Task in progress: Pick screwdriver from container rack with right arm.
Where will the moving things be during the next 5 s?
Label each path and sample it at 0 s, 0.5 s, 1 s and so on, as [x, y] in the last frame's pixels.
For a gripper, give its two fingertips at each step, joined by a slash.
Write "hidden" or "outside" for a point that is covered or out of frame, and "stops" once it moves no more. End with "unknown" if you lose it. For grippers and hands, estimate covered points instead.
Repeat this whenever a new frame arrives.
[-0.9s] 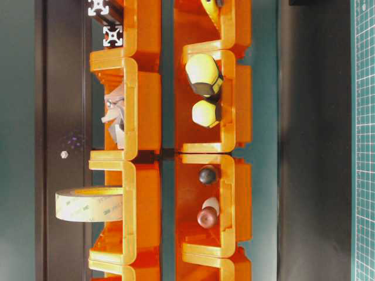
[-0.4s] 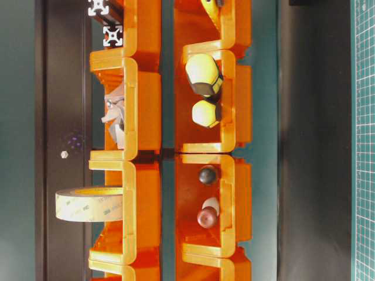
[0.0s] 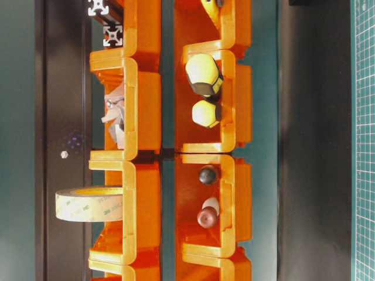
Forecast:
large yellow and black screwdriver: [205, 77] [205, 77] [205, 77] [205, 77] [205, 77] [205, 77] [203, 71] [201, 63] [190, 34] [142, 8] [137, 13]
black two-finger gripper: outside outside outside [128, 47]/[203, 35] [158, 72]/[227, 62] [181, 88]/[239, 79] [184, 81]/[232, 75] [183, 70]/[222, 66] [170, 21]/[203, 12] outside outside

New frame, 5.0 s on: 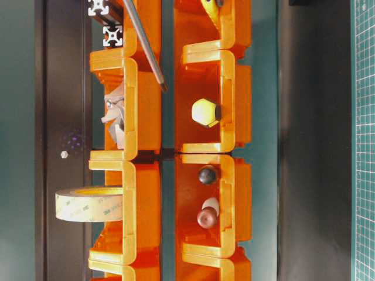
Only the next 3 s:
large yellow and black screwdriver: [132, 12] [257, 49] [337, 91] [343, 122] [356, 130] hidden hidden
black two-finger gripper: outside outside [304, 104]/[371, 76] [317, 133]/[372, 110] [334, 141]/[374, 117] [353, 132]/[374, 104] [365, 126]/[374, 97]

